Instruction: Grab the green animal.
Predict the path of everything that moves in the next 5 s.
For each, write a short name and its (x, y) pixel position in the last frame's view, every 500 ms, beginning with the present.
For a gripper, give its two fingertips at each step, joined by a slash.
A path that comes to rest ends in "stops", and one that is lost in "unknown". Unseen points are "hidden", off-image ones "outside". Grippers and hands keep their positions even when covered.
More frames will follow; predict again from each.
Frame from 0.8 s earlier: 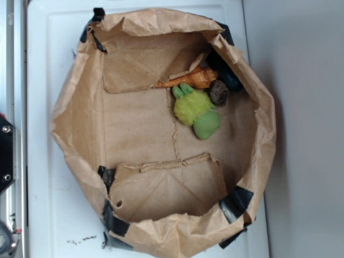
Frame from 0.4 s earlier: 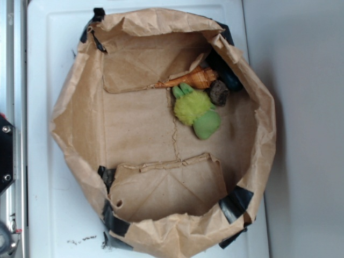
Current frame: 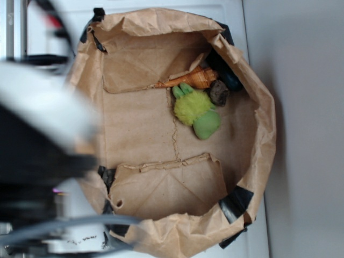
green plush animal: (197, 111) hidden hidden hidden hidden hidden hidden hidden hidden hidden (178, 110)
black robot gripper: outside outside (146, 167)/(196, 118) (147, 120)/(194, 85) (164, 130)/(204, 98) (177, 139)/(213, 109) (184, 139)/(218, 112) (185, 139)/(219, 113) (168, 144)/(208, 112) (168, 131)/(207, 100) (178, 108)/(214, 80)

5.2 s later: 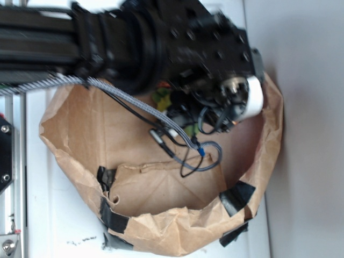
green plush animal: (178, 110) (181, 110) (182, 110) (180, 111) (180, 111) (180, 111) hidden hidden hidden (143, 137) (76, 148)
black robot gripper: (184, 109)/(219, 81) (193, 109)/(227, 83) (192, 106)/(227, 81) (149, 114)/(190, 82) (148, 109)/(190, 78) (158, 117)/(197, 87) (162, 120)/(196, 94) (165, 120)/(194, 98) (168, 118)/(189, 102) (138, 137)/(161, 119) (62, 153)/(90, 130)

